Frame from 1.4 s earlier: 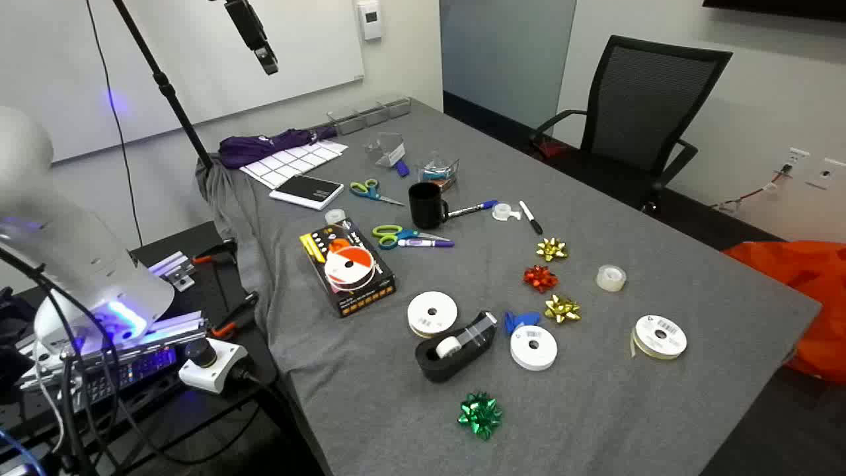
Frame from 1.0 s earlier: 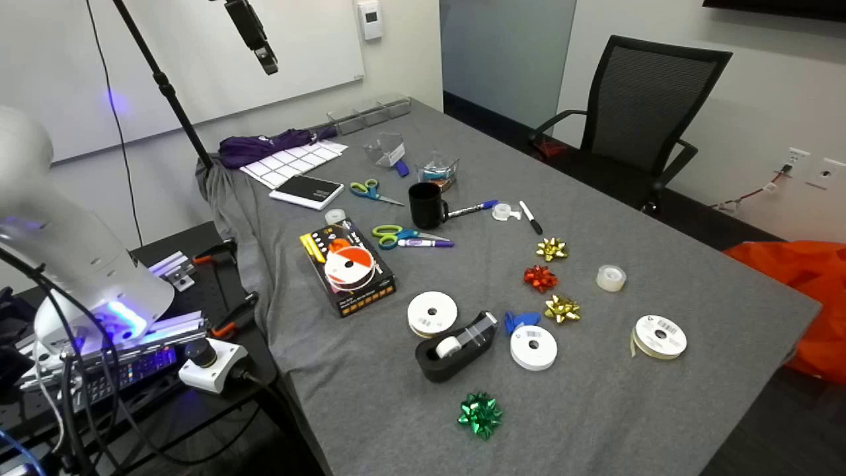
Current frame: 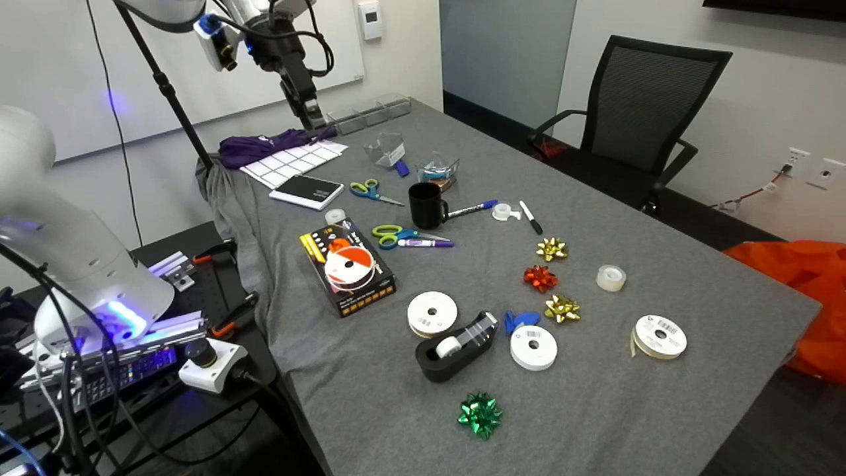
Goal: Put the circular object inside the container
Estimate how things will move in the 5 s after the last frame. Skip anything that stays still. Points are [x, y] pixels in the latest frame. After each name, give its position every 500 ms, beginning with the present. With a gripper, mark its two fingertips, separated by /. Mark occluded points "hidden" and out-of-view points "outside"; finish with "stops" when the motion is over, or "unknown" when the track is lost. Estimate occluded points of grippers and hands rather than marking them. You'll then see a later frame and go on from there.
gripper: [323, 125]/[316, 134] [346, 165]/[334, 169] [344, 177]/[333, 181] [344, 205]/[335, 206] [337, 241]/[331, 238] [346, 249]/[340, 244] [357, 251]/[351, 248] [359, 261]/[357, 258] [360, 260]/[360, 260] [361, 259]/[361, 259] [357, 236]/[357, 236]

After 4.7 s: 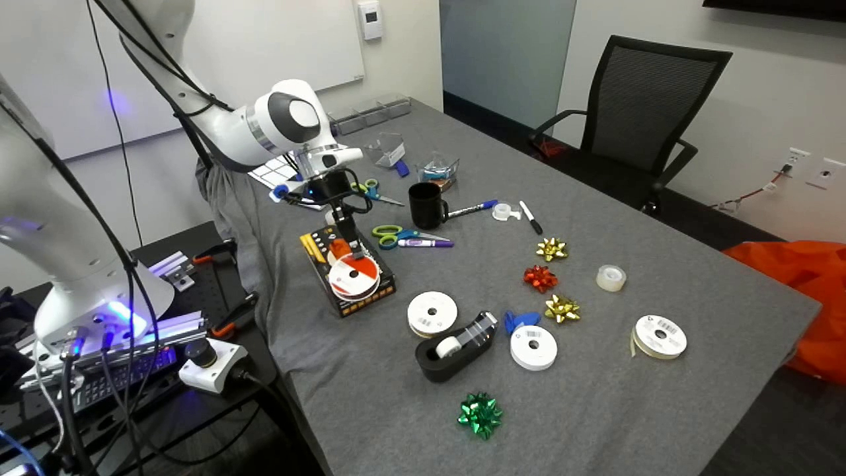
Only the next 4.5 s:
red ribbon spool: [354, 278] [347, 242] [344, 180] [354, 137] [354, 135] [363, 121] [373, 118] [381, 127] [384, 137] [386, 143]
gripper: [360, 256]/[360, 256] [354, 221]/[354, 221] [349, 163]/[349, 162] [359, 119]/[359, 119] [359, 119]/[359, 119] [364, 105]/[364, 105] [375, 101]/[376, 100] [382, 115]/[382, 115] [386, 125]/[386, 124] [385, 145]/[392, 132]

